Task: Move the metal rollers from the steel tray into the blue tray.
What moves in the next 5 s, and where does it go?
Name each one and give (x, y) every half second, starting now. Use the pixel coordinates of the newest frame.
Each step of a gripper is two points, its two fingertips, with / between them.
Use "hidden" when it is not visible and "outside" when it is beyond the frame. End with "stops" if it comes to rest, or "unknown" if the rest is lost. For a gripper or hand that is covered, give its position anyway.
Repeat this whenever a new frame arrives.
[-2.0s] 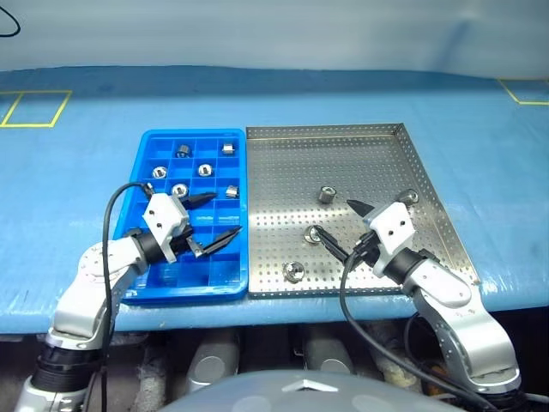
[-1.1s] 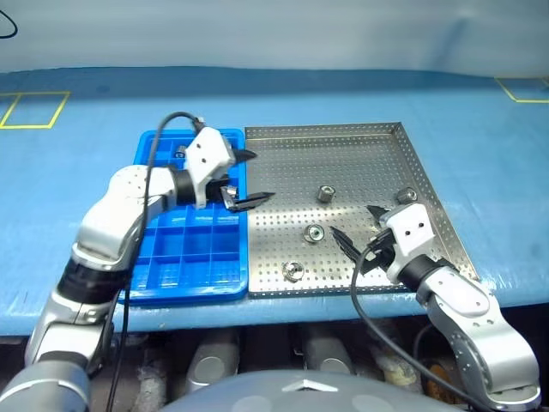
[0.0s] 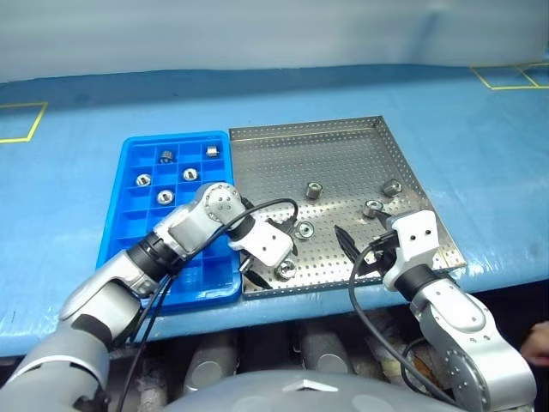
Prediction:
metal roller: (286, 270) (285, 267) (284, 265) (260, 194) (160, 205) (154, 207) (147, 213) (142, 219) (137, 224) stops
metal roller: (305, 231) (303, 230) (302, 228) (305, 230) hidden hidden hidden hidden (307, 228) (304, 214) (278, 187)
metal roller: (314, 191) (312, 190) (310, 189) (314, 190) (335, 196) (334, 195) (327, 194) (323, 192) (317, 191) stops
metal roller: (372, 209) (370, 207) (368, 205) hidden (394, 219) (393, 219) (386, 215) (381, 211) stops
metal roller: (391, 188) (389, 186) (386, 185) (392, 187) (415, 199) (414, 199) (407, 195) (401, 191) stops
left gripper: (296, 219)/(272, 288) (296, 237)/(277, 283) (296, 255)/(282, 278) (269, 184)/(271, 206) (160, 196)/(174, 211) (153, 198)/(163, 215) (206, 201)/(211, 225) (275, 203)/(273, 237) (315, 205)/(309, 242) (310, 198)/(309, 227) (281, 176)/(285, 199)
right gripper: (335, 226)/(375, 211) (336, 223)/(377, 209) (338, 221)/(380, 208) (293, 197)/(331, 175) (239, 213)/(265, 180) (236, 221)/(262, 189) (273, 223)/(304, 197) (317, 225)/(355, 207) (343, 225)/(385, 211) (337, 216)/(379, 201) (302, 208)/(340, 187)

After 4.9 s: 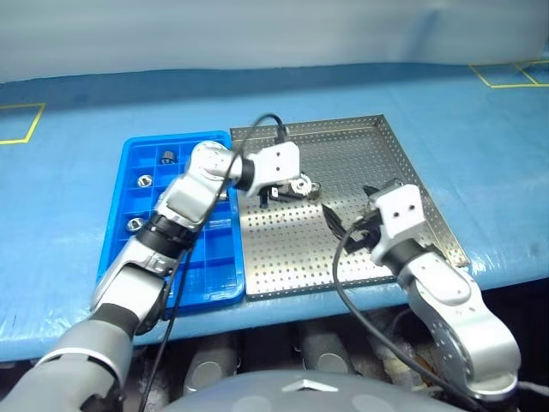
metal roller: (136, 225) hidden (160, 209) hidden (136, 226) (128, 231) (121, 236) (129, 231) (150, 218) (168, 207) (166, 209)
metal roller: (300, 185) (190, 195) (173, 234) hidden hidden (156, 255) hidden (165, 250) (179, 242) (194, 233) (192, 233)
metal roller: (314, 191) (331, 197) (335, 197) (336, 197) (320, 193) (306, 190) (297, 179) (256, 161) (196, 188) (153, 244) (155, 262)
metal roller: (374, 209) (395, 220) (398, 222) (400, 223) (383, 213) (369, 206) (362, 203) (369, 206) (391, 218) (408, 230) (409, 231)
metal roller: hidden (418, 264) (420, 265) (422, 267) (409, 255) hidden hidden (401, 249) (414, 261) (429, 274) (430, 278)
metal roller: (393, 187) (417, 200) (419, 203) (422, 203) (404, 193) (387, 184) (379, 180) (388, 184) (412, 198) (432, 211) (433, 213)
left gripper: (305, 174)/(306, 197) (186, 185)/(200, 204) (166, 225)/(185, 241) (176, 191)/(208, 217) (264, 170)/(283, 201) (302, 169)/(314, 199) (298, 168)/(308, 189) (256, 152)/(267, 171) (192, 178)/(208, 199) (145, 236)/(167, 254) (140, 250)/(164, 270)
right gripper: (322, 203)/(363, 186) (224, 226)/(250, 190) (220, 239)/(243, 203) (236, 229)/(261, 196) (296, 230)/(331, 208) (321, 231)/(360, 215) (319, 227)/(359, 213) (279, 219)/(314, 197) (231, 230)/(255, 196) (204, 252)/(220, 211) (202, 259)/(216, 216)

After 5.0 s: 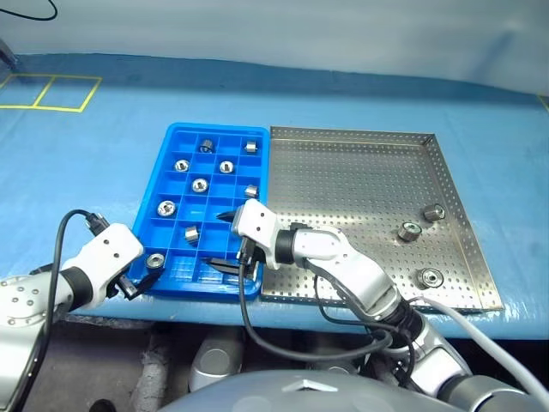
metal roller: (166, 209) hidden (130, 228) (129, 229) (131, 228) (131, 228) hidden (156, 212) (157, 211) stops
metal roller: (192, 233) (185, 236) hidden hidden (161, 249) (161, 249) hidden (182, 236) stops
metal roller: (155, 262) (147, 264) (130, 278) (122, 287) (122, 290) (122, 291) hidden hidden hidden hidden hidden
metal roller: (409, 231) (400, 226) (380, 213) (372, 208) (373, 208) (374, 209) (293, 163) (234, 165) hidden hidden (214, 211)
metal roller: (430, 278) (422, 270) hidden hidden hidden hidden (405, 255) (413, 263) (419, 268) stops
metal roller: (433, 213) (423, 206) hidden hidden hidden hidden (401, 192) (413, 200) (420, 204) stops
left gripper: (140, 250)/(164, 270) (195, 166)/(226, 190) (251, 182)/(277, 212) (273, 195)/(296, 227) (272, 204)/(295, 235) (271, 207)/(293, 238) (207, 177)/(242, 203) (174, 190)/(213, 211) (169, 200)/(209, 218) (177, 198)/(217, 218) (188, 194)/(227, 216)
right gripper: (202, 259)/(216, 216) (272, 192)/(311, 178) (335, 196)/(387, 189) (357, 200)/(411, 197) (353, 201)/(402, 199) (361, 206)/(388, 205) (284, 166)/(305, 159) (226, 172)/(245, 160) (207, 196)/(225, 185) (207, 203)/(232, 191) (207, 198)/(244, 182)

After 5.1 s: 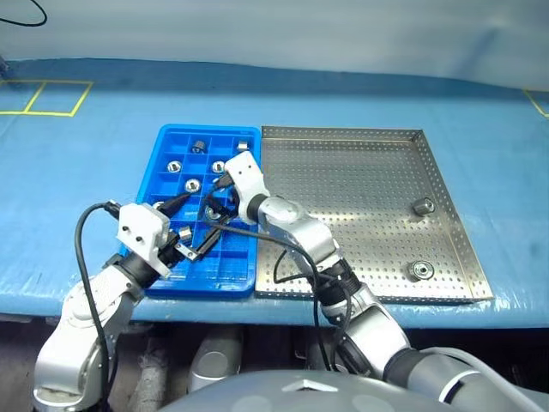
metal roller: (160, 209) (141, 221) (132, 227) (129, 229) (134, 226) (141, 222) (150, 216) (158, 211) (156, 212) (150, 215) hidden
metal roller: hidden hidden hidden hidden hidden hidden hidden (143, 269) (141, 271) (135, 276) hidden
metal roller: (214, 211) (199, 217) hidden (187, 218) hidden hidden hidden (214, 209) (212, 210) (202, 213) (196, 215)
metal roller: (421, 270) hidden (400, 249) (395, 247) (396, 250) hidden hidden hidden (238, 239) (228, 242) (221, 246)
metal roller: (423, 207) (407, 194) (393, 189) (388, 186) (394, 188) (402, 193) (412, 199) (423, 205) (420, 204) (414, 201) hidden
left gripper: (190, 193)/(229, 215) (227, 187)/(257, 214) (249, 196)/(274, 226) (257, 200)/(281, 232) (254, 204)/(279, 233) (220, 205)/(250, 231) (180, 205)/(215, 228) (139, 206)/(179, 225) (158, 196)/(196, 218) (183, 185)/(217, 210) (194, 184)/(226, 208)
right gripper: (208, 197)/(246, 180) (338, 175)/(389, 170) (377, 233)/(424, 225) (375, 245)/(420, 238) (383, 250)/(407, 245) (339, 245)/(362, 239) (283, 241)/(305, 232) (227, 236)/(247, 226) (251, 211)/(289, 201) (322, 175)/(378, 180) (377, 184)/(432, 202)

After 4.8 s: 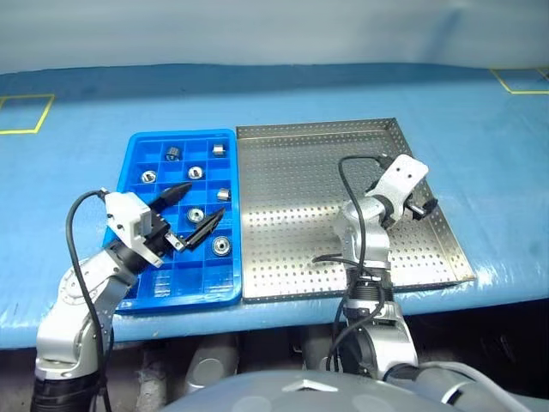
metal roller: hidden hidden hidden hidden hidden (146, 219) (156, 212) (159, 210) (159, 210) (149, 215) (147, 216)
metal roller: hidden hidden hidden hidden hidden (174, 241) (183, 236) (186, 234) (185, 234) (176, 239) (173, 239)
metal roller: hidden hidden hidden hidden hidden hidden (143, 269) (145, 268) hidden (134, 277) (132, 278)
metal roller: (196, 215) (196, 215) (196, 215) (196, 215) (198, 215) (203, 213) (213, 209) (215, 209) (215, 209) (206, 211) (204, 212)
metal roller: (221, 246) (222, 246) (222, 246) (222, 245) (223, 245) (228, 244) hidden hidden (238, 239) (230, 243) (228, 242)
metal roller: hidden hidden hidden hidden (304, 131) (260, 172) (201, 244) (195, 262) (204, 267) (196, 272) (196, 272)
left gripper: (192, 184)/(225, 209) (196, 184)/(228, 208) (200, 184)/(232, 208) (202, 184)/(233, 208) (197, 184)/(230, 208) (172, 191)/(208, 214) (143, 205)/(183, 225) (152, 214)/(190, 235) (174, 215)/(207, 240) (178, 185)/(211, 209) (160, 190)/(196, 211)
right gripper: (375, 184)/(436, 202) (381, 185)/(427, 202) (387, 186)/(417, 202) (378, 180)/(399, 192) (319, 149)/(340, 147) (250, 179)/(270, 163) (190, 257)/(207, 232) (185, 277)/(201, 248) (212, 248)/(231, 219) (285, 198)/(317, 178) (321, 207)/(357, 192)

